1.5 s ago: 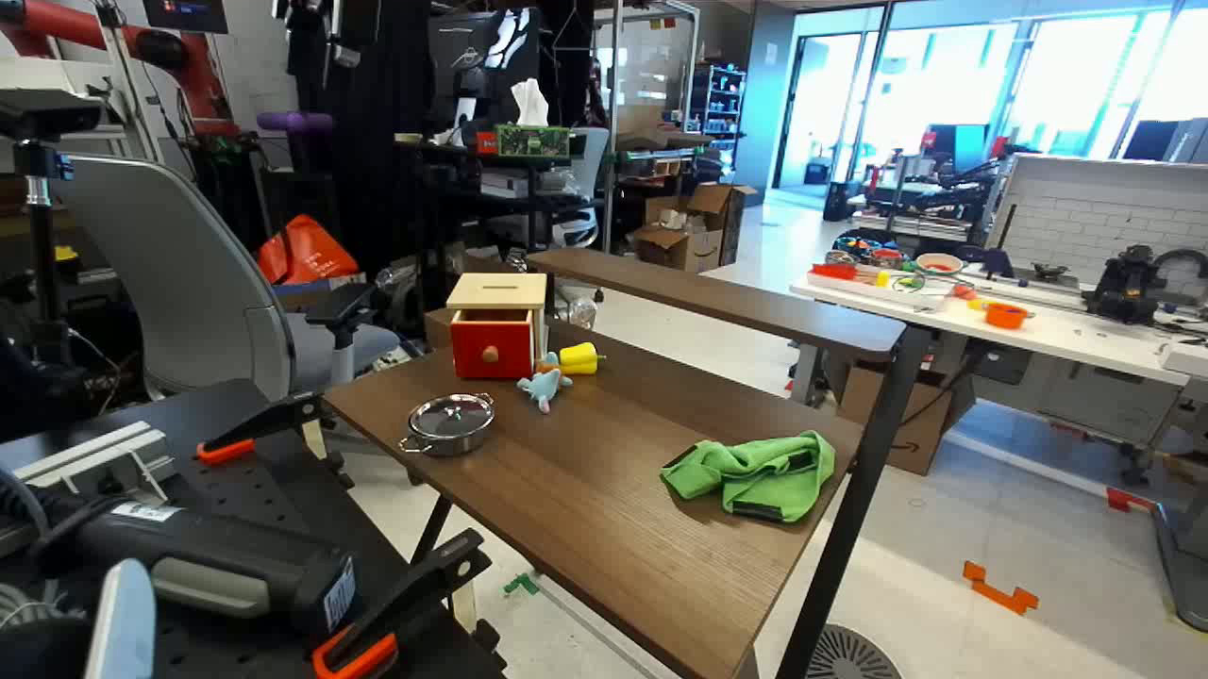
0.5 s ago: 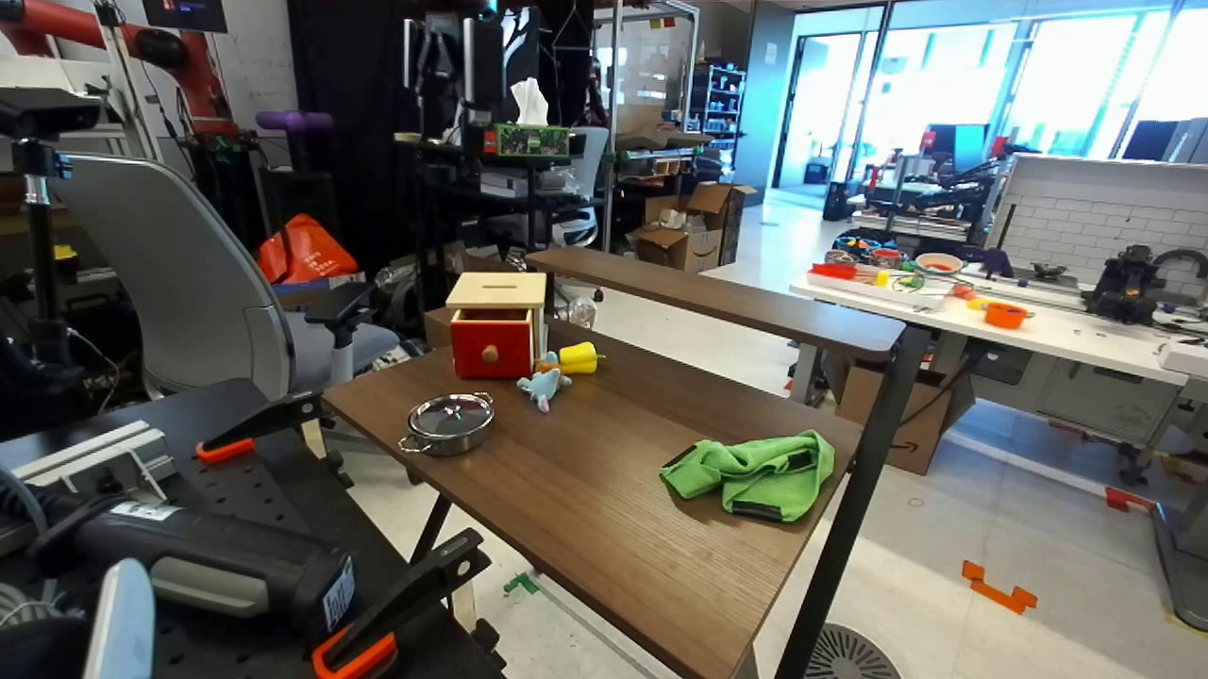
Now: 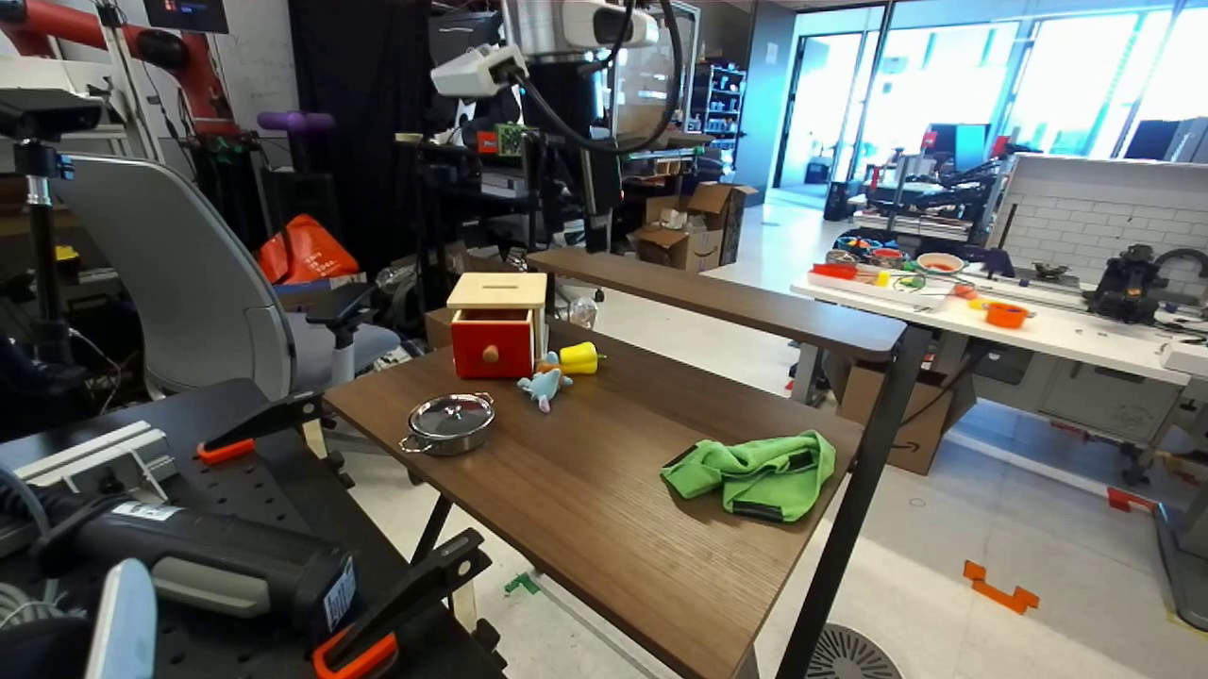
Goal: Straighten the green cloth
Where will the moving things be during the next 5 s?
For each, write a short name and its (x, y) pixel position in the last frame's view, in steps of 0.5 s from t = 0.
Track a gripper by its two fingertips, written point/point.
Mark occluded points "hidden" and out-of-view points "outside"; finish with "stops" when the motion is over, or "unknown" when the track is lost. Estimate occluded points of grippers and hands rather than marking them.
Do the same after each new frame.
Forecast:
green cloth: (751, 475) (751, 475) (751, 475) (751, 475) (751, 475) (751, 475) (750, 475) (749, 475) (735, 464) (719, 452) (704, 439)
gripper: (598, 253)/(559, 236) (621, 330)/(583, 307) (641, 366)/(604, 339) (673, 398)/(639, 368) (686, 441)/(655, 405) (697, 451)/(666, 414) (705, 454)/(674, 418) (696, 461)/(682, 444) (700, 461)/(699, 460) (674, 431)/(673, 430) (638, 355)/(637, 355)

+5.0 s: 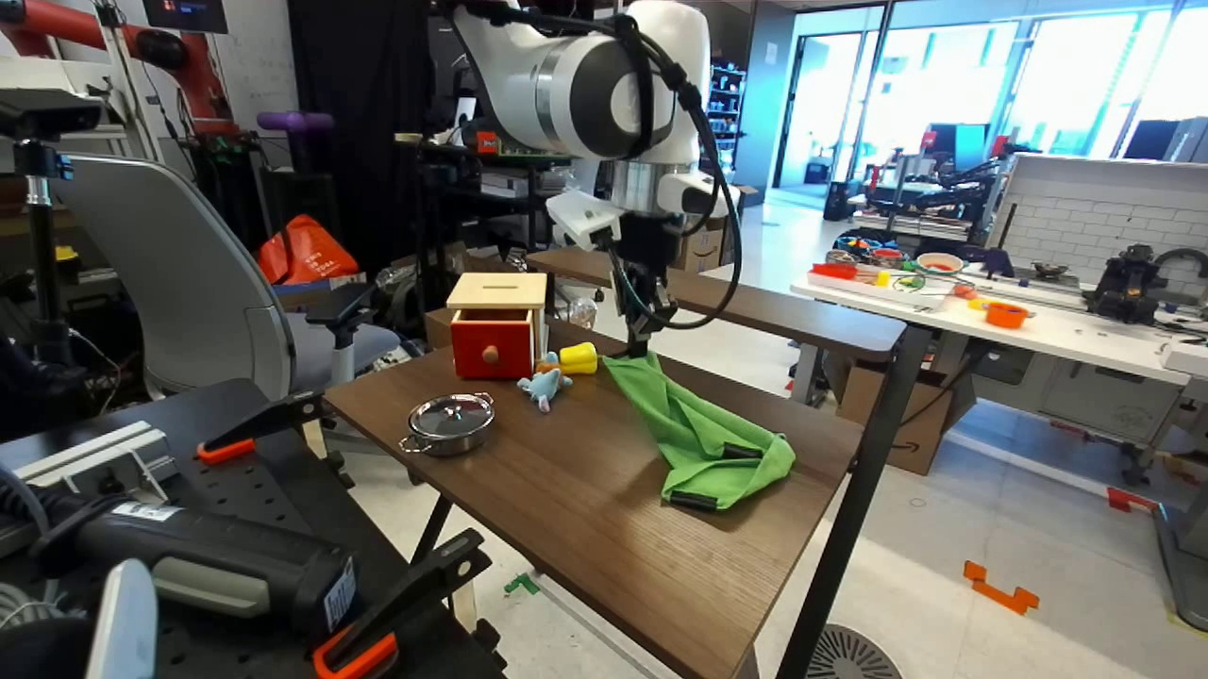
green cloth: (704, 439) (650, 408) (596, 378) (589, 331) (573, 326) (562, 378) (578, 445) (592, 473) (599, 475) (607, 477) (613, 477)
gripper: (638, 355)/(637, 355) (621, 276)/(620, 275) (605, 254)/(604, 253) (599, 182)/(598, 181) (580, 164)/(579, 163) (583, 229)/(582, 228) (593, 323)/(593, 322) (646, 347)/(645, 346) (676, 345)/(675, 344) (685, 387)/(685, 386) (694, 406)/(694, 405)

